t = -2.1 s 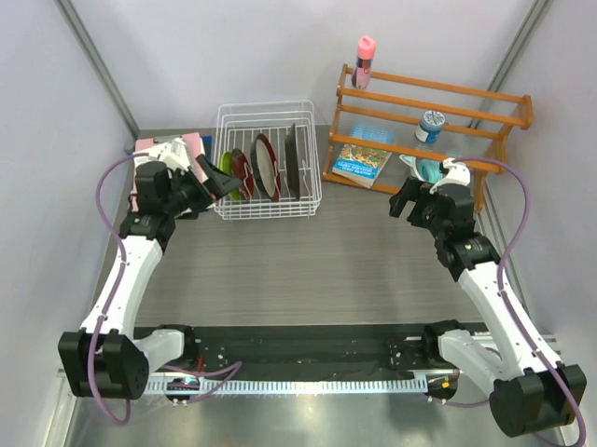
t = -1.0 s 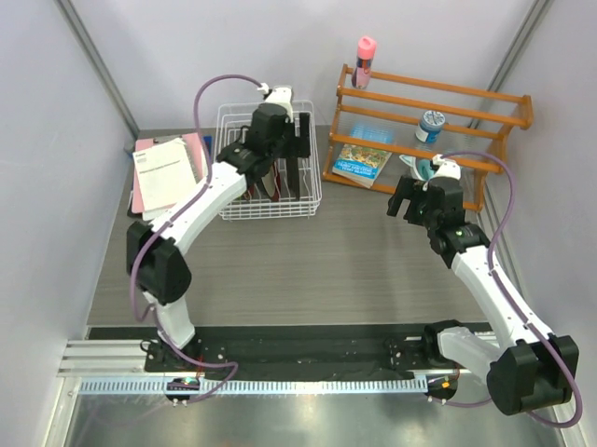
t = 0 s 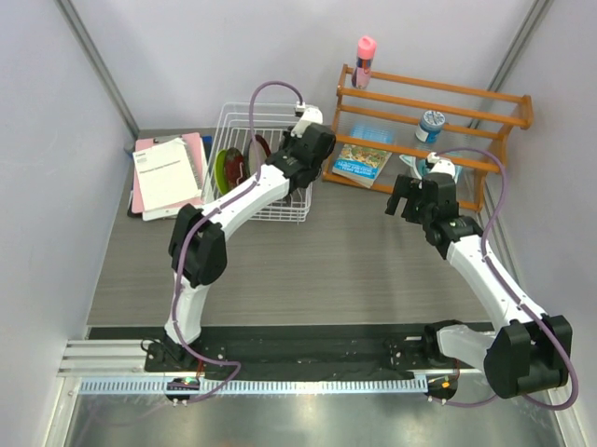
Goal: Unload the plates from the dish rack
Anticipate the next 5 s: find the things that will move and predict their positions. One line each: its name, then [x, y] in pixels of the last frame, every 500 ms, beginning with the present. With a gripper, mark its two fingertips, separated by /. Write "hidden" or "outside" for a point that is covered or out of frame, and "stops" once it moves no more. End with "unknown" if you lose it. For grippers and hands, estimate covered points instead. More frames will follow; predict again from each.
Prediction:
brown-rimmed cream plate: [291, 165] hidden hidden [298, 165] [317, 208] [324, 203] [324, 211] [340, 222] [360, 236] [361, 243] [365, 249]
robot's left gripper: [284, 152]/[284, 152] [290, 148]/[290, 148] [286, 136]/[286, 136] [273, 132]/[274, 132] [295, 192]/[296, 193] [298, 189]/[299, 189] [292, 194]/[303, 192] [265, 191]/[297, 186] [231, 197]/[265, 189] [229, 204]/[263, 195] [232, 206]/[266, 197]
robot's right gripper: [390, 202]/[422, 209] [388, 204]/[420, 211] [386, 204]/[417, 210] [378, 201]/[408, 207] [354, 199]/[375, 205] [344, 212]/[354, 218] [348, 215]/[348, 216] [375, 218]/[376, 219] [390, 240]/[391, 241] [390, 246]/[392, 247] [394, 255]/[403, 262]

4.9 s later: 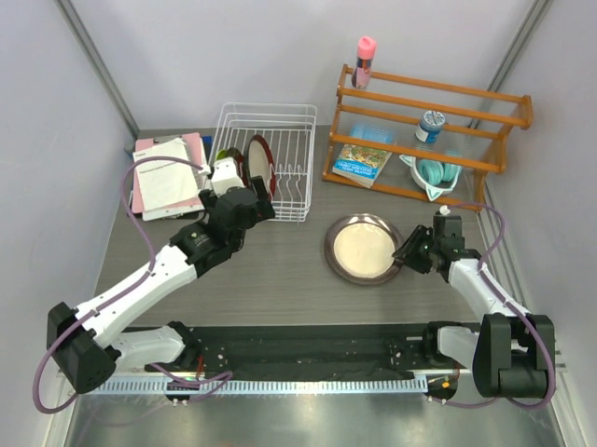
red-rimmed cream plate: [260, 168] [260, 168] [260, 168] [260, 168] [262, 168] [265, 170] hidden hidden [310, 214] [328, 212] [330, 215]
robot's left gripper: [232, 205]/[266, 197] [227, 197]/[262, 188] [235, 169]/[264, 163] [245, 168]/[251, 167] [250, 168]/[252, 167] [252, 169]/[254, 169] [247, 163]/[250, 162] [252, 173]/[255, 172] [284, 208]/[286, 208] [301, 209]/[303, 208] [292, 210]/[306, 207]
robot's right gripper: [394, 254]/[403, 261] [406, 235]/[423, 246] [411, 223]/[429, 233] [407, 225]/[425, 235] [405, 224]/[424, 234] [405, 223]/[424, 233] [403, 220]/[423, 230] [394, 218]/[413, 226] [374, 214]/[388, 219] [354, 220]/[365, 226] [355, 222]/[356, 222]

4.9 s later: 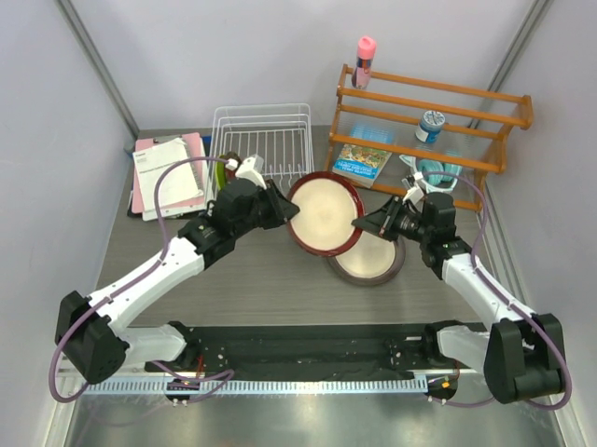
red-rimmed cream plate: [325, 214] [357, 222] [367, 236] [369, 244] stops
robot's left gripper: [294, 209]/[300, 208] [274, 197]/[303, 194] [238, 195]/[271, 189] [236, 201]/[269, 194] [237, 202]/[271, 196] [238, 202]/[272, 196] [235, 203]/[270, 196] [235, 203]/[270, 196] [219, 195]/[251, 185] [225, 173]/[254, 165] [224, 174]/[249, 167]
robot's right gripper: [354, 223]/[355, 223] [388, 231]/[389, 231] [398, 246]/[400, 246] [397, 254]/[399, 254] [387, 246]/[402, 257] [397, 229]/[417, 241] [395, 236]/[414, 247] [384, 239]/[402, 251] [381, 231]/[400, 241] [379, 225]/[399, 234] [379, 226]/[398, 234]

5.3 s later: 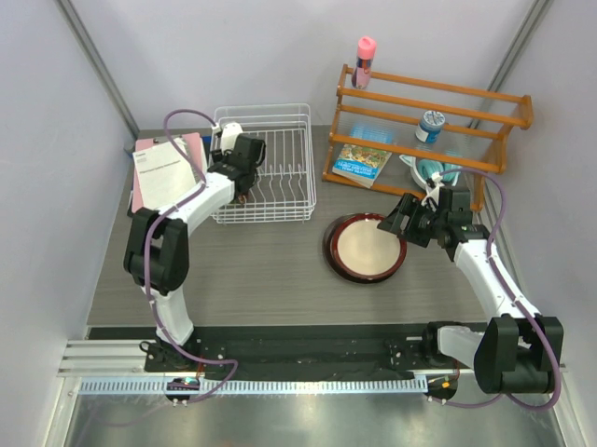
red floral plate: [237, 176] [239, 176] [243, 176] hidden [275, 183] [318, 206] [329, 211] [361, 227] [368, 237] [367, 244] [364, 245]
robot's left gripper: [225, 175]/[242, 170] [230, 175]/[231, 174] [231, 173]/[231, 173] [228, 162]/[228, 162] [256, 180]/[257, 180] [300, 202]/[300, 202] [297, 208]/[306, 205] [258, 202]/[289, 195] [222, 199]/[256, 189] [216, 199]/[250, 190] [209, 198]/[243, 187]
robot's right gripper: [379, 226]/[398, 235] [378, 227]/[397, 236] [378, 227]/[397, 236] [380, 223]/[399, 231] [374, 206]/[390, 213] [340, 216]/[354, 221] [343, 216]/[343, 217] [382, 233]/[384, 234] [392, 251]/[393, 252] [386, 252]/[392, 254] [386, 247]/[402, 254]

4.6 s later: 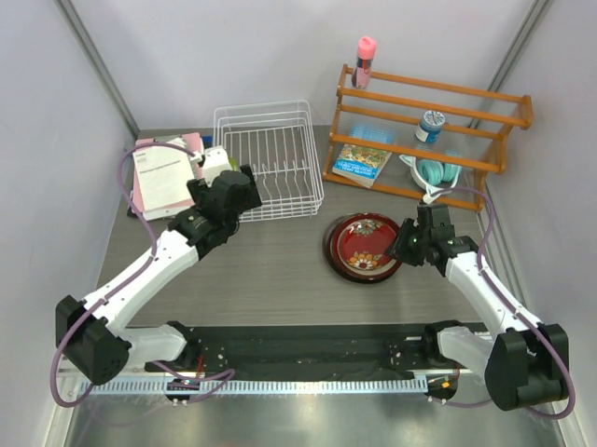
lime green plate: [230, 178] [230, 178] [230, 178] [230, 178] [232, 178] [232, 176] [239, 173] [283, 200] [319, 217] [331, 222] [355, 236]
robot's left gripper: [214, 198]/[248, 189] [209, 196]/[243, 186] [218, 177]/[245, 170] [221, 173]/[231, 169] [223, 175]/[225, 174] [224, 177]/[224, 177] [208, 162]/[208, 162] [262, 200]/[262, 200] [299, 213]/[300, 213] [294, 220]/[307, 218] [250, 214]/[281, 209]
robot's right gripper: [386, 252]/[394, 256] [388, 244]/[404, 251] [388, 230]/[405, 236] [386, 233]/[403, 238] [384, 233]/[401, 239] [383, 233]/[400, 239] [382, 231]/[399, 236] [362, 217]/[379, 222] [341, 222]/[356, 227] [348, 225]/[349, 225] [381, 247]/[381, 247]

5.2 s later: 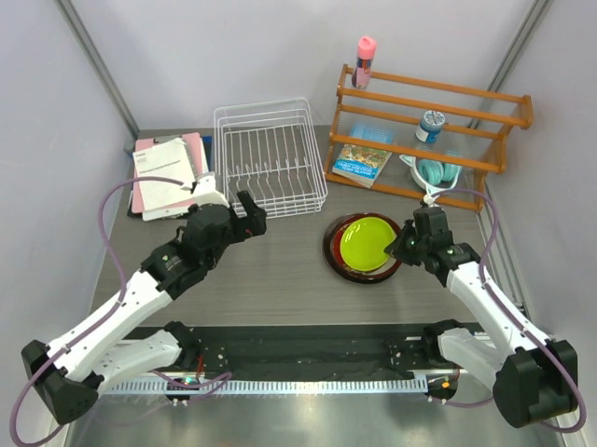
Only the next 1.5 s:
robot's left gripper: [231, 219]/[264, 211] [221, 223]/[255, 215] [219, 224]/[253, 216] [200, 215]/[237, 207]
robot's right gripper: [388, 251]/[388, 251] [380, 248]/[392, 254] [384, 231]/[413, 242] [412, 224]/[445, 236]

